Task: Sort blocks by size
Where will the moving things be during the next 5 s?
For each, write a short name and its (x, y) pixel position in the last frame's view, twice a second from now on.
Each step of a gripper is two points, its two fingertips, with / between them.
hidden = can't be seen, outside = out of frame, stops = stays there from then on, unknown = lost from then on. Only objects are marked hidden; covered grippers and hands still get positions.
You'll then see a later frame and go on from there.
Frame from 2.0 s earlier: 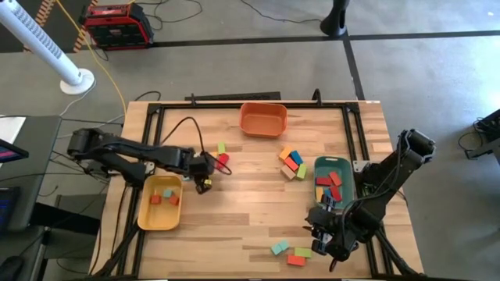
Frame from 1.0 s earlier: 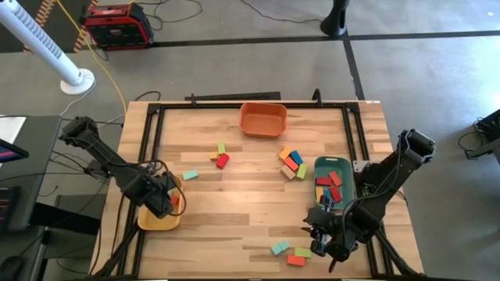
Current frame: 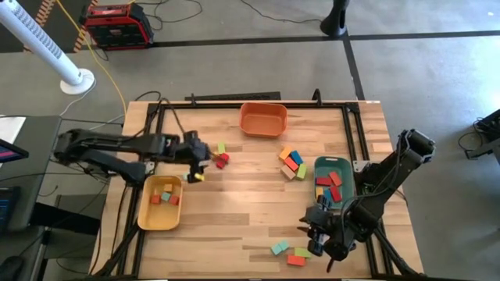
small orange cube: (213, 156) hidden hidden hidden hidden hidden hidden hidden (159, 190) stops
robot's left gripper: (207, 150)/(208, 164) (211, 146)/(211, 159) (213, 148)/(213, 160) (214, 153)/(214, 161) (204, 157)/(204, 163) (181, 166)/(180, 172) (163, 183)/(163, 189) (161, 185)/(162, 195) (188, 162)/(191, 175) (191, 159)/(194, 173) (191, 161)/(193, 177)

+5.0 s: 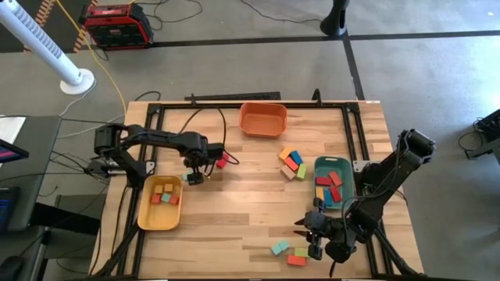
long teal block: (191, 175) (191, 175) (192, 174) hidden (233, 176) (242, 177) hidden (247, 182) stops
robot's left gripper: (191, 161)/(193, 177) (188, 164)/(192, 180) (189, 169)/(191, 178) (205, 174)/(206, 179) (234, 176)/(235, 181) (243, 177)/(243, 182) (248, 178)/(248, 186) (241, 168)/(240, 182) (216, 150)/(218, 167) (205, 165)/(206, 182) (213, 174)/(213, 191)
robot's right gripper: (294, 233)/(295, 224) (295, 234)/(296, 224) (295, 234)/(296, 224) (294, 231)/(295, 222) (292, 229)/(294, 220) (290, 225)/(292, 216) (291, 228)/(293, 219) (291, 228)/(293, 219) (284, 219)/(286, 207) (257, 200)/(260, 186) (247, 189)/(249, 176)

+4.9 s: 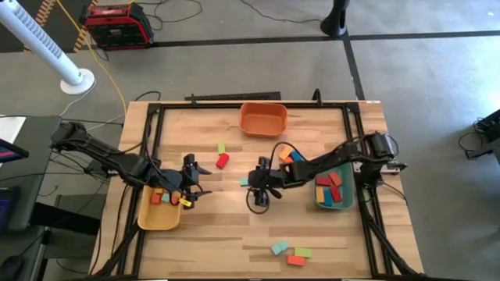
long teal block: (247, 182) (247, 182) (248, 182) (260, 189) hidden hidden hidden hidden hidden hidden hidden
robot's left gripper: (212, 174)/(213, 190) (213, 175)/(213, 191) (214, 175)/(214, 191) (214, 175)/(214, 191) (216, 175)/(216, 191) (216, 175)/(216, 191) (216, 174)/(217, 191) (217, 174)/(217, 191) (217, 178)/(217, 195) (226, 196)/(221, 213) (246, 215)/(239, 232)
robot's right gripper: (248, 190)/(250, 177) (246, 188)/(246, 176) (249, 189)/(249, 180) (257, 195)/(259, 188) (299, 189)/(304, 183) (328, 191)/(335, 187) (331, 192)/(339, 188) (331, 192)/(340, 188) (330, 192)/(341, 187) (323, 190)/(333, 184) (307, 205)/(314, 195)

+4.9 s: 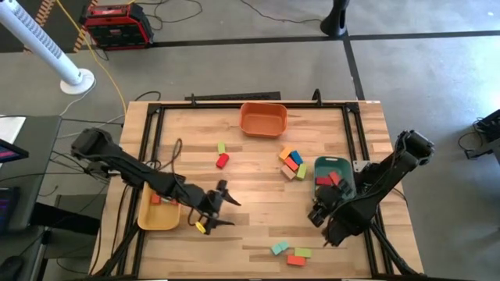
robot's left gripper: (241, 207)/(235, 224) (264, 229)/(258, 246) (276, 240)/(273, 257) (281, 236)/(283, 254) (275, 233)/(279, 249) (269, 231)/(272, 244) (255, 221)/(254, 227) (222, 197)/(222, 204) (186, 180)/(189, 187) (167, 180)/(170, 186) (164, 182)/(168, 188)
robot's right gripper: (312, 199)/(321, 190) (301, 215)/(306, 203) (305, 223)/(310, 211) (311, 231)/(314, 218) (313, 234)/(316, 221) (312, 235)/(314, 222) (310, 233)/(312, 220) (305, 228)/(308, 214) stops

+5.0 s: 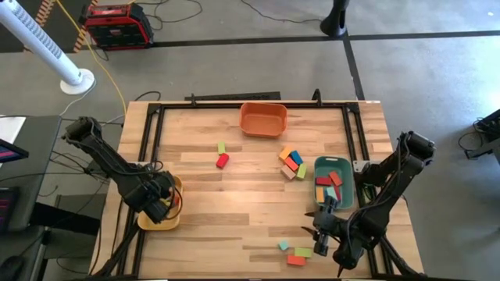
robot's left gripper: (164, 182)/(168, 188) (164, 182)/(169, 190) (179, 184)/(184, 195) (226, 203)/(225, 218) (260, 216)/(257, 231) (281, 241)/(274, 253) (289, 241)/(281, 253) (287, 241)/(279, 251) (285, 240)/(277, 250) (291, 241)/(284, 251) (291, 243)/(287, 249)
robot's right gripper: (302, 228)/(305, 214) (302, 229)/(305, 216) (305, 234)/(308, 220) (308, 240)/(310, 226) (314, 247)/(315, 233) (317, 254)/(318, 240) (313, 259)/(315, 245) (309, 256)/(312, 243) (304, 253)/(307, 240) stops

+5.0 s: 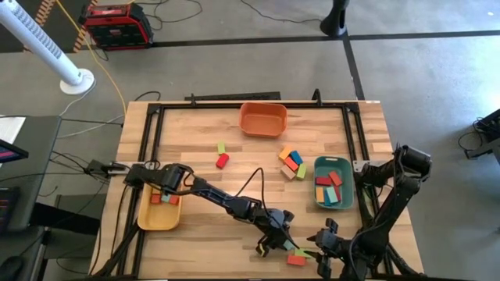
robot's left gripper: (291, 243)/(287, 249) (279, 230)/(275, 236) (233, 209)/(230, 216) (187, 206)/(187, 214) (161, 199)/(162, 206) (158, 198)/(161, 205) (160, 193)/(164, 205) (170, 193)/(174, 207) (193, 191)/(195, 207) (209, 187)/(211, 203) (214, 189)/(216, 204)
robot's right gripper: (304, 252)/(307, 239) (305, 253)/(307, 240) (308, 258)/(309, 244) (315, 262)/(316, 248) (317, 262)/(318, 249) (316, 258)/(317, 245) (310, 262)/(310, 246) (304, 262)/(305, 246) (305, 254)/(305, 246) (301, 235)/(301, 232) (300, 251)/(301, 240)

